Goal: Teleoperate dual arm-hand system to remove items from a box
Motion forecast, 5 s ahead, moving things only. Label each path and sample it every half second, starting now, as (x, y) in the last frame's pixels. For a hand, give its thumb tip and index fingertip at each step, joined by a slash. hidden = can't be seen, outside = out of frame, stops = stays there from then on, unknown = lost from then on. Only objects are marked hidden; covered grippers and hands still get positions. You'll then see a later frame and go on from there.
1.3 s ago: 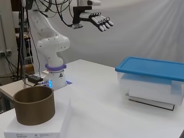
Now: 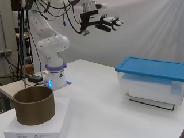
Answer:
blue plastic lid: (155, 69) (155, 69) (155, 69) (155, 69) (155, 69) (155, 69) (155, 69) (152, 65) (148, 58) (143, 52) (130, 35)
five-fingered robot hand: (110, 30)/(123, 23) (114, 25)/(120, 16) (105, 20)/(116, 17) (113, 29)/(124, 24) (119, 37)/(130, 29) (118, 48)/(134, 39) (120, 61)/(140, 54) (123, 58)/(142, 55) (127, 47)/(140, 44) (131, 36)/(139, 34) (115, 21)/(125, 18)

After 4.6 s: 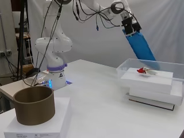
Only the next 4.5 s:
blue plastic lid: (142, 50) (126, 32) (103, 64) (94, 77) stops
small red and white toy: (147, 71) (147, 71) (147, 71) (147, 71) (147, 71) (136, 68) (122, 39) (59, 50) (45, 81) (33, 106)
five-fingered robot hand: (132, 34)/(139, 32) (111, 17)/(121, 15) (103, 20)/(120, 14) (113, 36)/(133, 32) (136, 60)/(156, 62) (135, 66)/(147, 68) (121, 37)/(132, 38) (59, 46)/(65, 43) (61, 55)/(64, 59) (63, 62)/(64, 71)

